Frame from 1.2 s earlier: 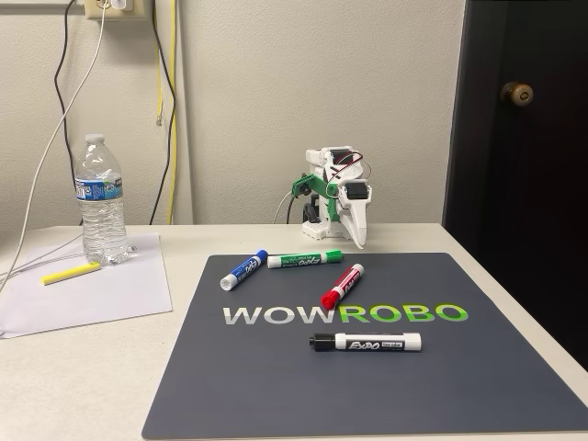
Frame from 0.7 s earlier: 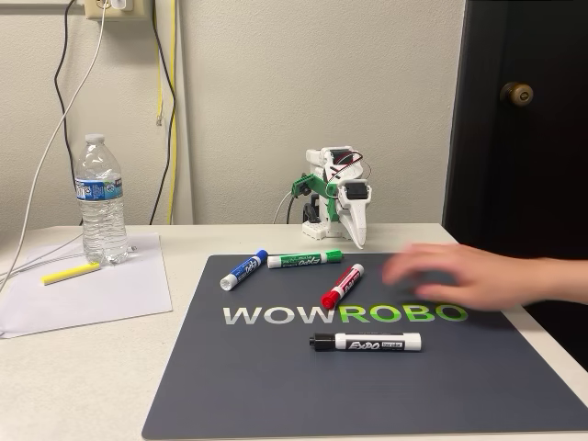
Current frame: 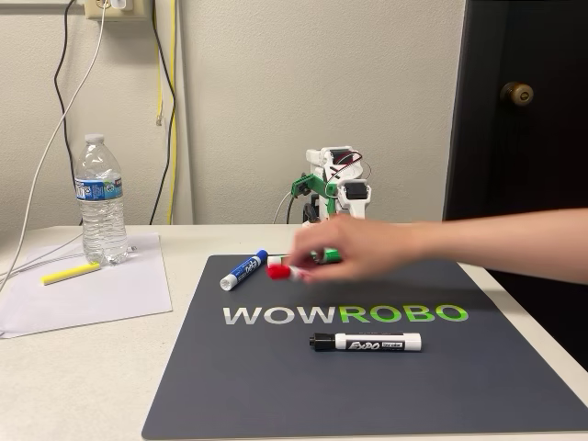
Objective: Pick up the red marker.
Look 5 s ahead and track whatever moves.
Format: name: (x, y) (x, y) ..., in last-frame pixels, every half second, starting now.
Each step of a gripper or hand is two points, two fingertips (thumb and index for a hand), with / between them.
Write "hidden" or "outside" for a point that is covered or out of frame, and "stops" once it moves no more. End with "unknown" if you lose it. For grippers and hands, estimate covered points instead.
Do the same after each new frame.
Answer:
red marker: (312, 275) (309, 283) (333, 280) (418, 269) (434, 268) stops
white robot gripper: (361, 248)/(363, 244) (361, 248)/(363, 244) (361, 248)/(363, 244) (360, 243)/(362, 240) (361, 228)/(363, 224) (364, 218)/(368, 212) (380, 220)/(402, 211) (405, 229)/(456, 215) (418, 249)/(468, 235) (413, 269)/(463, 256) (412, 274)/(463, 266)
human hand: (305, 277)/(288, 262) (299, 287)/(276, 268) (326, 284)/(306, 267) (424, 265)/(406, 269) (444, 261)/(418, 263) (443, 310)/(400, 301) (429, 375)/(384, 362) (415, 430)/(376, 418) (413, 439)/(375, 429) stops

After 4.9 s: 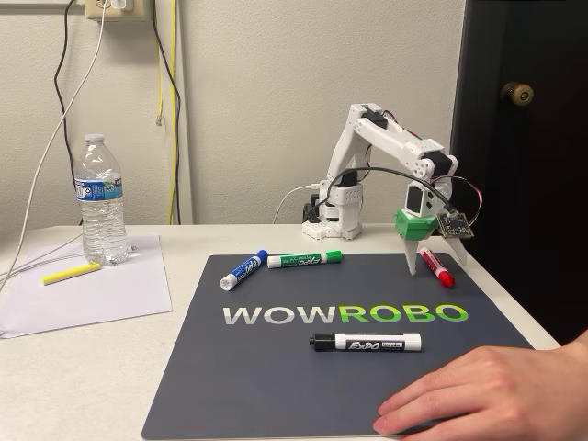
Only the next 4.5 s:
red marker: (437, 267) (437, 267) (437, 267) (434, 267) (432, 267) (430, 267) (429, 260) (429, 226) (399, 189) (370, 153)
white robot gripper: (413, 275)/(464, 266) (411, 273)/(458, 266) (410, 271)/(453, 267) (416, 272)/(446, 268) (422, 273)/(440, 269) (421, 273)/(438, 269) (422, 266)/(439, 263) (423, 231)/(441, 230) (395, 195)/(407, 189) (367, 159)/(372, 149)

